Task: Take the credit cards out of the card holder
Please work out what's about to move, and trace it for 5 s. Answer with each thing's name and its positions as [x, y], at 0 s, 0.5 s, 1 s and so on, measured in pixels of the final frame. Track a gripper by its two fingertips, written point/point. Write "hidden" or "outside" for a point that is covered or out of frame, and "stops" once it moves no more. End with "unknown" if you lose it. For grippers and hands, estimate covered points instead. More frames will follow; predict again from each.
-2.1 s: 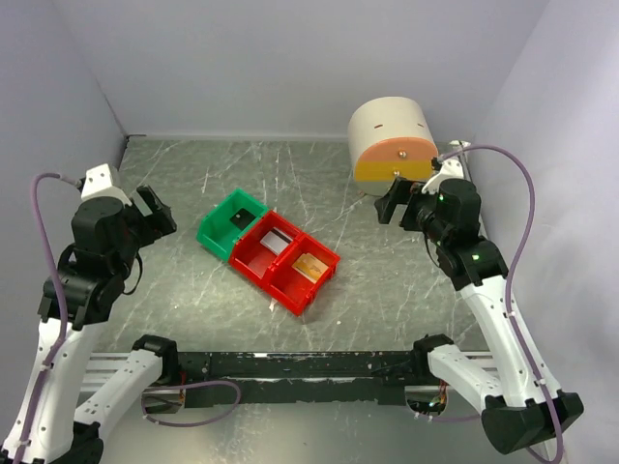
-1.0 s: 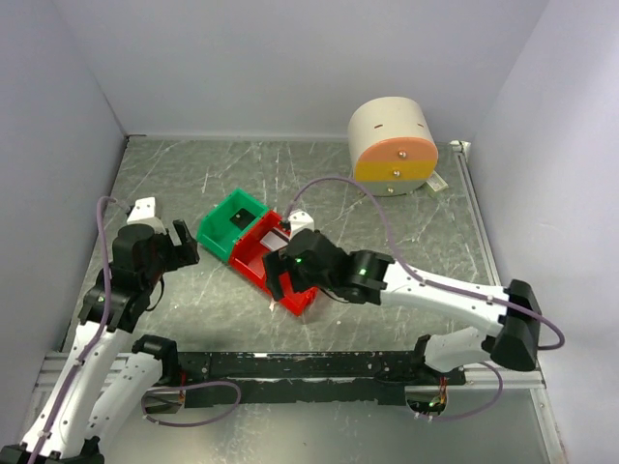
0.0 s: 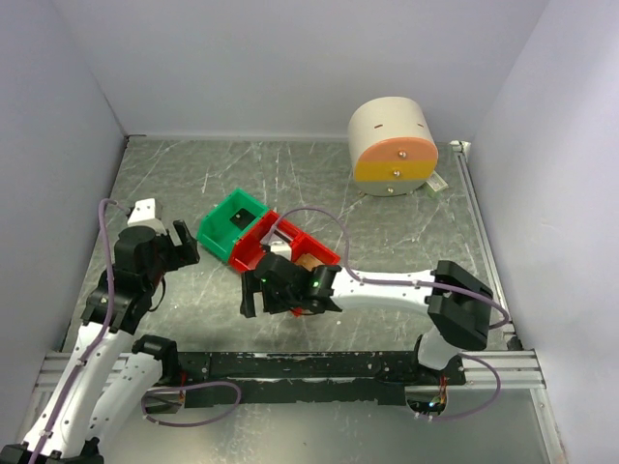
green plastic bin: [232, 224] [233, 227] [235, 231] [235, 232] [235, 232] [237, 233] [243, 230] [249, 227] stops
red two-compartment bin: [284, 262] [292, 251] [299, 240] [302, 236] [302, 236] [304, 234] [310, 230] [316, 226] stops
silver card with black stripe: [276, 241] [278, 235] [280, 229] [281, 226] [281, 226] [283, 226] [288, 222] [293, 218] stops
gold card: [309, 267] [316, 252] [322, 236] hidden hidden hidden hidden hidden hidden [336, 218] [336, 218]
robot's left gripper: [163, 247]/[195, 241] [162, 250]/[194, 242] [163, 250]/[195, 242] [163, 250]/[195, 242] [163, 250]/[195, 242] [164, 251]/[196, 243] [165, 251]/[197, 243] [166, 251]/[198, 243] [172, 255]/[203, 246] [156, 232]/[184, 219] [132, 216]/[160, 206]
robot's right gripper: [242, 309]/[275, 303] [249, 315]/[284, 308] [283, 286]/[317, 283] [296, 265]/[328, 263] [289, 246]/[310, 246] [299, 240]/[313, 240] [307, 234]/[315, 234] [312, 228]/[325, 228] [299, 226]/[327, 225] [314, 244]/[344, 240] [317, 250]/[347, 243]

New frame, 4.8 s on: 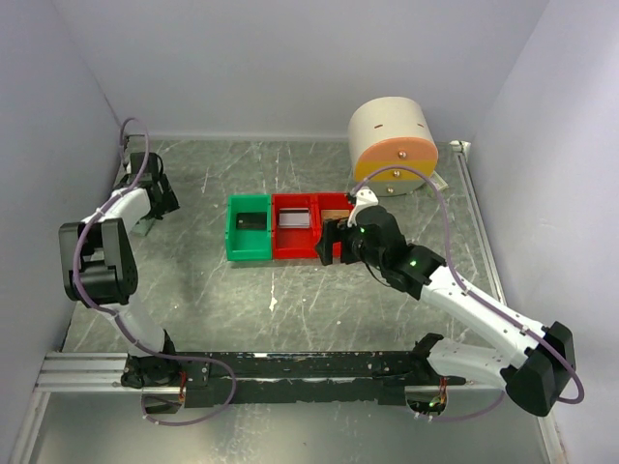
pale green card holder: [142, 219] [142, 219] [154, 223] [158, 230] [158, 237] [162, 243] [167, 256] [196, 284] [245, 318] [276, 332] [275, 332]
robot's left gripper: [140, 222]/[168, 212] [121, 220]/[148, 209] [135, 223]/[159, 211] [156, 256]/[174, 240] [154, 260]/[176, 239] [145, 234]/[169, 218] [148, 243]/[168, 229] [193, 279]/[212, 266] [234, 312]/[256, 301] [263, 305]/[291, 293] [249, 312]/[274, 301]
robot's right gripper: [316, 247]/[346, 240] [314, 258]/[344, 250] [306, 262]/[335, 256] [304, 260]/[332, 256] [288, 254]/[315, 251] [293, 260]/[319, 257] [295, 268]/[321, 264] [295, 272]/[321, 270] [297, 287]/[321, 288] [307, 304]/[328, 308] [297, 339]/[313, 340]

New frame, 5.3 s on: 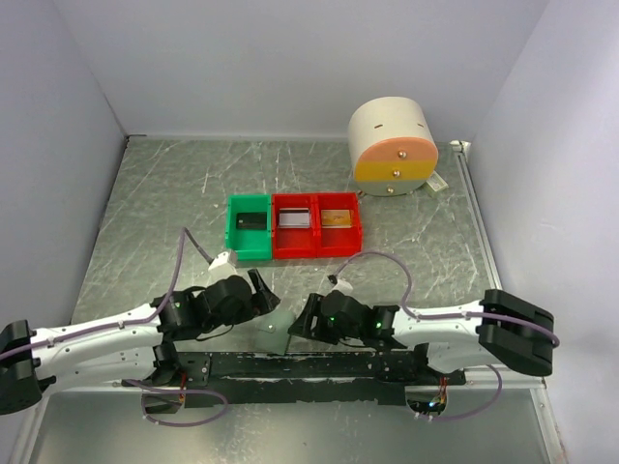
pale green card holder: [275, 332] [275, 332] [282, 331] [296, 329] [300, 328] [300, 328] [300, 328] [297, 329] stops
robot's left gripper: [251, 309]/[278, 299] [237, 312]/[261, 302] [247, 316]/[271, 312] [283, 305]/[305, 311] [288, 306]/[306, 312] [290, 317]/[305, 322] [297, 318]/[304, 319] [292, 319]/[295, 320] [289, 320]/[292, 321] [286, 319]/[296, 322] [290, 319]/[299, 322]
robot's right gripper: [290, 329]/[307, 334] [283, 323]/[296, 326] [292, 326]/[295, 326] [313, 316]/[316, 316] [313, 318]/[316, 318] [315, 319]/[318, 319] [317, 320]/[320, 320] [315, 318]/[318, 318] [301, 325]/[315, 327] [303, 324]/[305, 324] [307, 324]/[309, 325]

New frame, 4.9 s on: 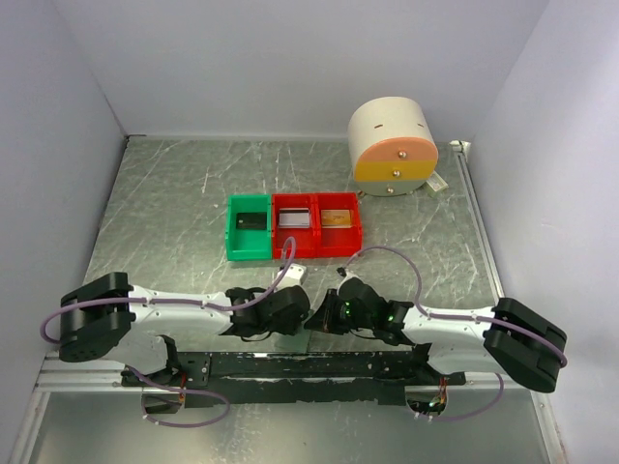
robot's left gripper: [289, 319]/[299, 322] [287, 319]/[299, 322] [285, 320]/[298, 324] [293, 324]/[296, 325] [279, 328]/[281, 328] [266, 327]/[286, 332] [268, 324]/[279, 327] [274, 322]/[283, 324] [280, 324]/[280, 324] [279, 318]/[279, 318] [279, 317]/[280, 317]
robot's right gripper: [306, 325]/[308, 326] [307, 325]/[309, 325] [307, 325]/[309, 325] [308, 325]/[310, 326] [308, 321]/[310, 322] [307, 320]/[309, 320] [306, 321]/[309, 321] [305, 321]/[307, 321] [305, 321]/[307, 322] [306, 309]/[318, 310] [299, 316]/[317, 314]

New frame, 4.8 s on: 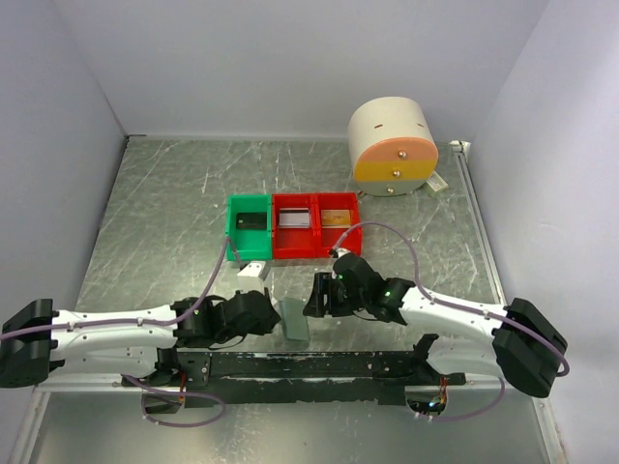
pale green card holder: [293, 320] [297, 318] [295, 313] [306, 313] [322, 310] [314, 314] [303, 320] [297, 322] stops
robot's left gripper: [279, 317]/[279, 317] [282, 315]/[282, 315] [282, 314]/[282, 314] [290, 313]/[290, 313] [314, 308]/[314, 308] [300, 309]/[300, 309] [273, 320]/[273, 320] [259, 325]/[260, 325] [258, 324]/[259, 324] [263, 323]/[263, 323] [269, 321]/[269, 321]
robot's right gripper: [304, 311]/[322, 311] [287, 322]/[307, 318] [290, 321]/[306, 318] [297, 320]/[311, 318] [311, 318]/[329, 320] [327, 302]/[351, 306] [313, 308]/[332, 307] [300, 319]/[311, 317] [287, 322]/[297, 320] [283, 325]/[292, 325] [281, 322]/[290, 322]

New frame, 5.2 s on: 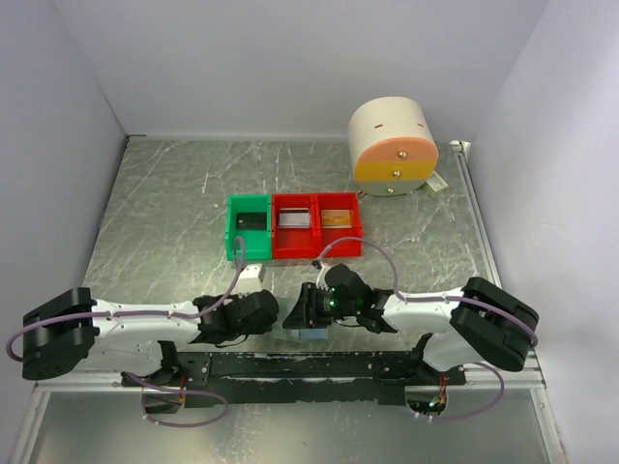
robot's left gripper: [270, 318]/[270, 318] [267, 320]/[267, 320] [264, 318]/[271, 317] [254, 319]/[276, 317] [266, 314]/[278, 313] [270, 313]/[272, 313] stops
robot's right gripper: [284, 324]/[292, 325] [281, 323]/[286, 323] [288, 319]/[291, 319] [288, 319]/[291, 319] [289, 320]/[291, 320] [302, 296]/[317, 297] [316, 314]/[327, 314] [316, 316]/[327, 316] [312, 317]/[323, 317] [298, 320]/[307, 320] [298, 306]/[310, 305]

